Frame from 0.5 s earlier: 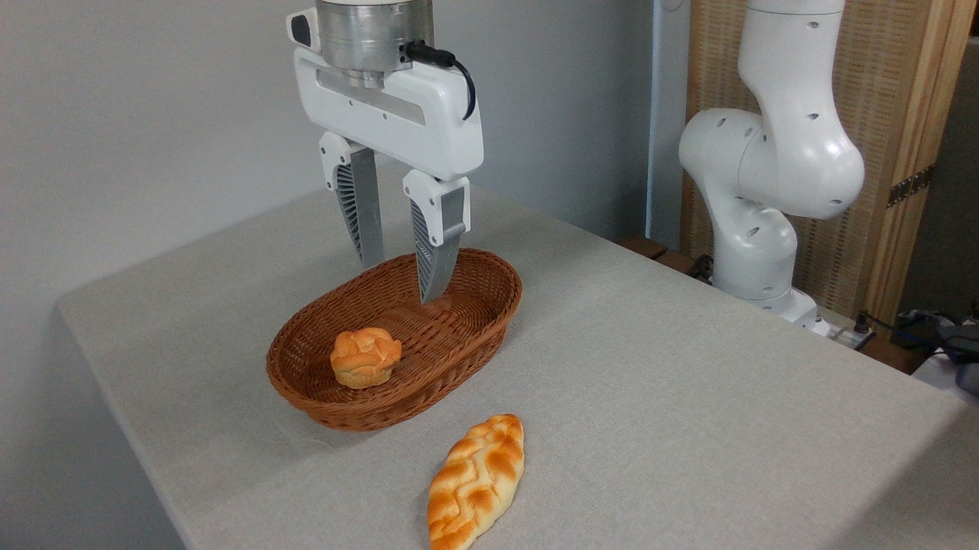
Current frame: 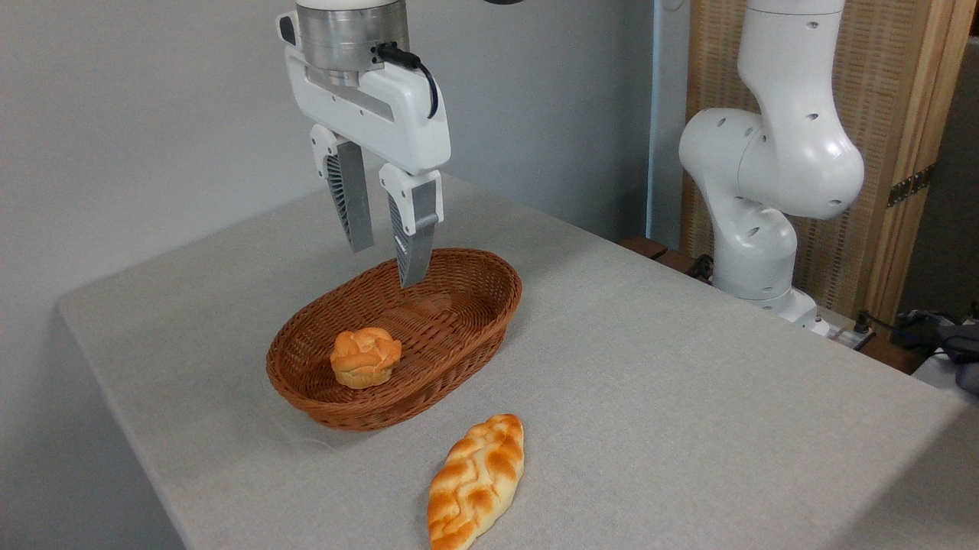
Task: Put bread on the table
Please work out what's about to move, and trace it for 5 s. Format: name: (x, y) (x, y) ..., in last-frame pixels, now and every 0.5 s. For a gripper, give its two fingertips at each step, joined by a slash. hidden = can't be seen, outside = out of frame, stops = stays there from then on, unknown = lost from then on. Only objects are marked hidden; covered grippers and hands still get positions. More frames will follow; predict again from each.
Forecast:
round orange bread bun: (366, 357) (366, 357) (366, 357) (366, 357) (366, 357) (366, 357) (366, 357) (368, 350) (374, 332) (379, 313) (453, 341)
robot gripper: (359, 251)/(408, 286) (366, 277)/(401, 314) (372, 304)/(393, 342) (368, 321)/(382, 359) (367, 328)/(378, 366) (365, 341)/(374, 378) (364, 345)/(373, 380) (366, 338)/(375, 370) (371, 321)/(380, 345) (376, 304)/(385, 319) (444, 329)/(461, 348)

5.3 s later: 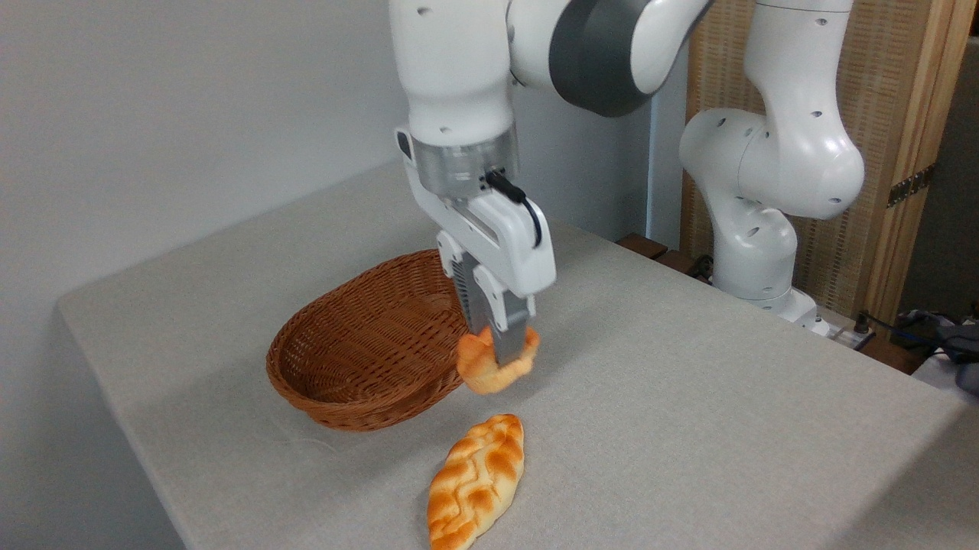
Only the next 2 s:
round orange bread bun: (497, 357) (527, 384) (557, 411) stops
robot gripper: (485, 344)/(506, 365) (504, 354)/(534, 390) (523, 365)/(561, 414) (457, 322)/(493, 377) (389, 272)/(425, 318)

